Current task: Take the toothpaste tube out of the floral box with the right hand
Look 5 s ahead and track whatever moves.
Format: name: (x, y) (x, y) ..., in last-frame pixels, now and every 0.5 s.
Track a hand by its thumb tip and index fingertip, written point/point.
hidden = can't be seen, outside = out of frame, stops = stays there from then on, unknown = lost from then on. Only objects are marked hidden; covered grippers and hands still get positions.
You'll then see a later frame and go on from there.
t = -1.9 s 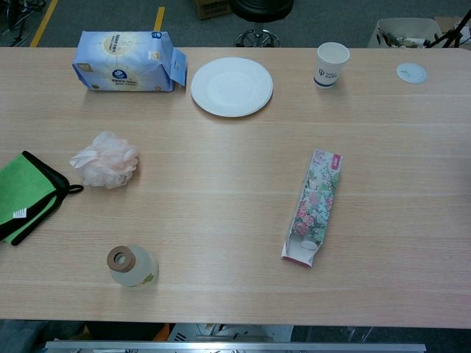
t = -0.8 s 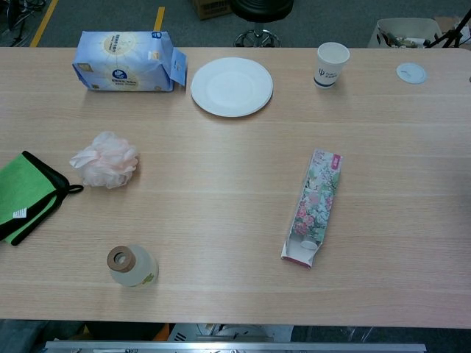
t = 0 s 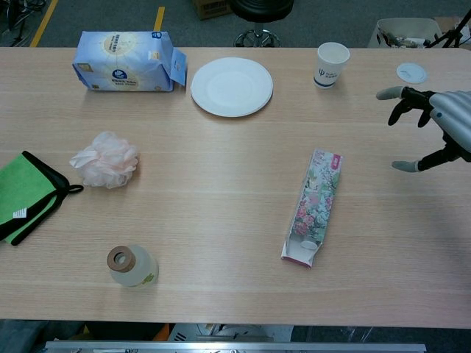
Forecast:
floral toothpaste box: (313, 206) (313, 206) (313, 206) (313, 206) (313, 206) (315, 207) (322, 208) (327, 209) stops
toothpaste tube: (317, 202) (317, 202) (317, 202) (317, 202) (317, 202) (319, 203) (325, 205) (329, 206) stops
right robot hand: (393, 165)/(378, 96) (343, 168)/(321, 104) (299, 186)/(270, 126) (281, 205)/(249, 151) (273, 217)/(240, 166) (285, 219)/(252, 168) (300, 221)/(266, 171) (318, 224)/(279, 177) (309, 221)/(269, 177) (299, 224)/(255, 185) (304, 230)/(258, 193)

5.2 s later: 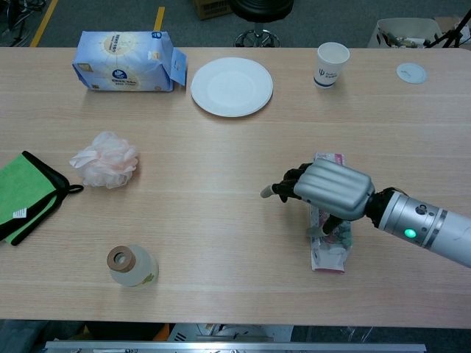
floral toothpaste box: (330, 210) (341, 212) (349, 210) (350, 210) (350, 210) (351, 209) (362, 202) (369, 193) stops
toothpaste tube: (332, 207) (343, 209) (351, 208) hidden hidden hidden hidden hidden hidden hidden hidden
right robot hand: (308, 232)/(262, 195) (333, 234)/(287, 198) (357, 230)/(309, 193) (347, 258)/(297, 210) (352, 279)/(300, 233) (365, 282)/(313, 237) (384, 269)/(335, 223) (398, 249)/(353, 201) (377, 221)/(338, 169) (375, 208)/(349, 153) (362, 203)/(346, 151)

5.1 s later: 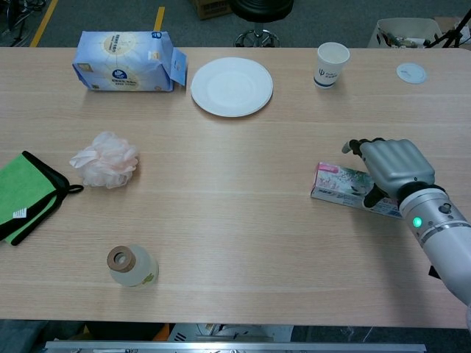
floral toothpaste box: (369, 193) (369, 193) (367, 195) (363, 197) (355, 179) (338, 158) (326, 135) (321, 110) (311, 107) (288, 123) (279, 112)
right robot hand: (358, 202)/(344, 151) (348, 205)/(340, 156) (341, 207)/(334, 159) (337, 205)/(334, 164) (329, 184)/(329, 144) (315, 163)/(317, 121) (305, 140)/(311, 94) (303, 119)/(314, 68) (305, 112)/(316, 43) (316, 114)/(324, 18) (362, 127)/(354, 34)

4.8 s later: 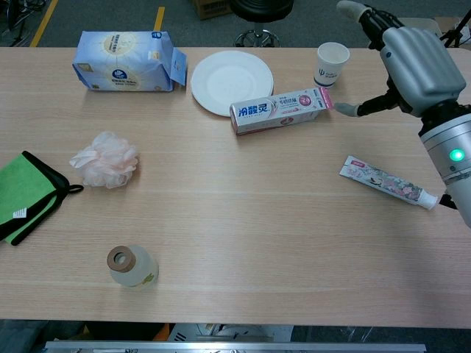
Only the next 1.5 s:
right robot hand: (336, 107)/(339, 6) (414, 167)/(383, 91) (456, 189)/(425, 117) outside

